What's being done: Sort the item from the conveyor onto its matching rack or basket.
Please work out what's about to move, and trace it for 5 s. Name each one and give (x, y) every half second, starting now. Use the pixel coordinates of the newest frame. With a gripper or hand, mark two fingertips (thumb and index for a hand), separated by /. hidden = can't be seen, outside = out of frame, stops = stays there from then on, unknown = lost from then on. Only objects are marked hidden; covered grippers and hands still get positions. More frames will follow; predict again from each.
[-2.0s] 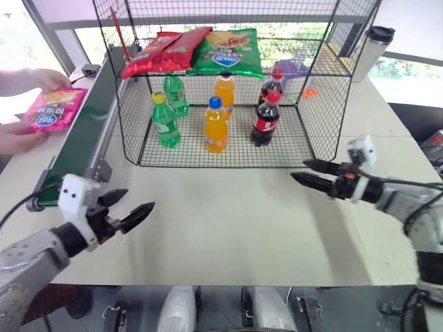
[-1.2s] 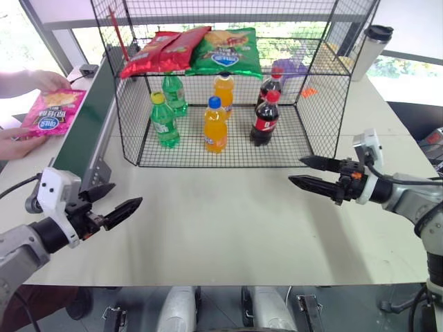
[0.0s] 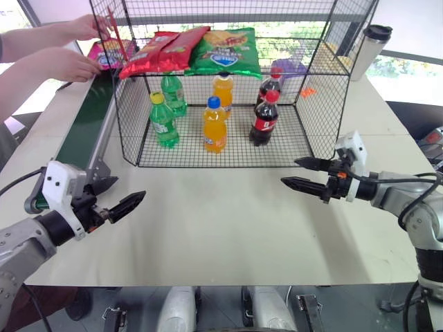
pink chip bag: (111, 55) (103, 75) (89, 93) (78, 115) (65, 144) (53, 176) (47, 186) (12, 129) (48, 80) (129, 47) (152, 56)
left gripper: (118, 177)/(146, 191) (117, 181)/(146, 197) (14, 178)/(50, 206) (6, 202)/(36, 224) (16, 197)/(49, 223) (20, 199)/(53, 224) (36, 207)/(46, 217) outside outside (73, 0)/(76, 0) (105, 0)/(104, 0)
right gripper: (293, 161)/(280, 179) (289, 162)/(277, 180) (260, 156)/(252, 178) (233, 153)/(226, 181) (235, 154)/(227, 182) (239, 157)/(231, 183) (240, 157)/(231, 183) (244, 152)/(234, 177) (244, 122)/(237, 142) (249, 104)/(246, 124) (233, 100)/(226, 124)
hand on the left: (97, 64)/(101, 71) (15, 97)/(14, 108) outside outside outside outside outside outside outside outside outside
hand on the right: (102, 36)/(111, 37) (23, 93)/(30, 102) outside outside outside outside outside outside outside outside outside

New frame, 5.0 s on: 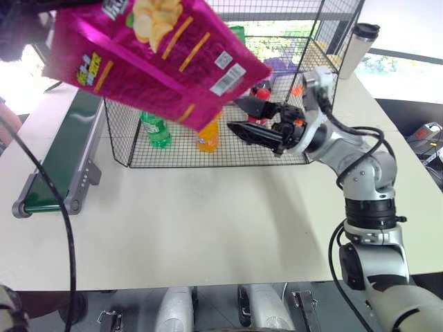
pink chip bag: (152, 56) (153, 59) (158, 61) (165, 69) (182, 66) (218, 47) (253, 28) (266, 27) (274, 24) (269, 30) (262, 35)
left gripper: (105, 0)/(104, 0) (103, 0)/(102, 0) (108, 0)/(107, 0) (125, 2)/(121, 0) (132, 13)/(130, 12) (134, 39)/(139, 42) (136, 65)/(148, 72) (134, 77)/(149, 85) (130, 76)/(145, 82) (132, 77)/(147, 82) (132, 82)/(147, 86)
right gripper: (233, 100)/(226, 124) (232, 111)/(225, 134) (226, 112)/(217, 133) (213, 106)/(204, 119) (220, 96)/(217, 101) (246, 70)/(243, 74) (271, 43)/(269, 47) (279, 32)/(276, 36) (290, 30)/(287, 35) (290, 36)/(286, 42) (291, 26)/(268, 57)

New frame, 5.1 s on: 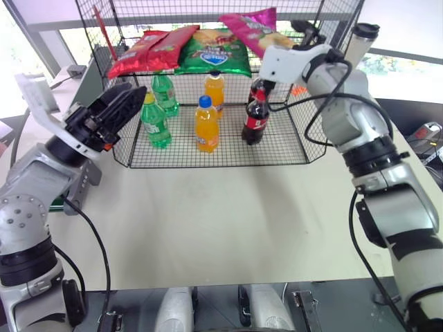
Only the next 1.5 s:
pink chip bag: (261, 36) (258, 47) stops
left gripper: (132, 83)/(147, 87) (136, 85)/(150, 89) (136, 89)/(150, 92) (136, 91)/(150, 95)
right gripper: (291, 23)/(263, 61) (273, 29)/(251, 70) (262, 30)/(241, 72) (257, 34)/(237, 74)

